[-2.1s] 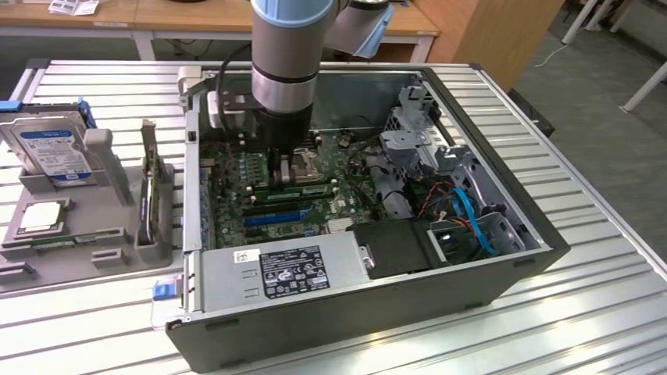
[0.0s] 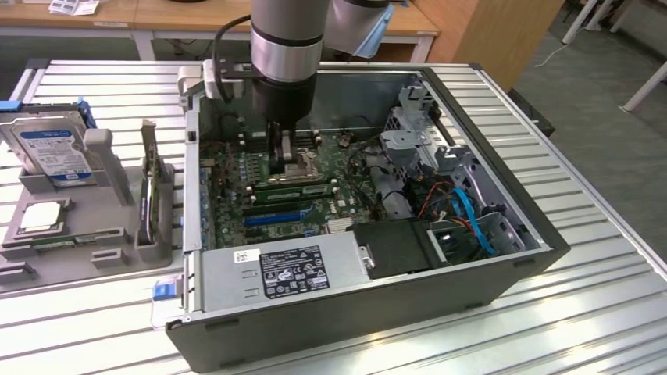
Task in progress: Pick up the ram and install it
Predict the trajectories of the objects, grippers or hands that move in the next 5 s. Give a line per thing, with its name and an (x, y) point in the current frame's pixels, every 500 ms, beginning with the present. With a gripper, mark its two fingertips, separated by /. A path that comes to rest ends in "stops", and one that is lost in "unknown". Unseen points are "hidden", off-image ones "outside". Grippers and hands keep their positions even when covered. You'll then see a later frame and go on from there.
black robot gripper: (277, 174)/(277, 171) (277, 171)/(277, 168) (277, 167)/(277, 164) (277, 164)/(277, 161) (277, 161)/(277, 157) (277, 157)/(277, 154) (278, 154)/(278, 151) (278, 153)/(278, 149) (279, 152)/(279, 149) (286, 152)/(285, 149) (292, 151)/(291, 148)

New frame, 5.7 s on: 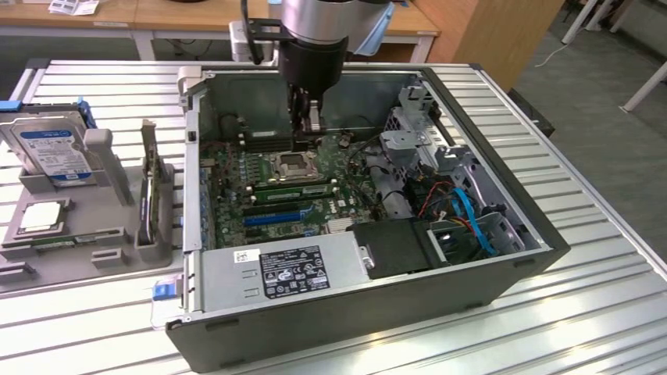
black robot gripper: (300, 151)/(299, 148) (307, 151)/(306, 147) (310, 150)/(308, 147) (310, 150)/(308, 147) (310, 150)/(308, 146) (310, 149)/(308, 146) (310, 148)/(308, 145) (310, 147)/(308, 144) (310, 145)/(308, 142) stops

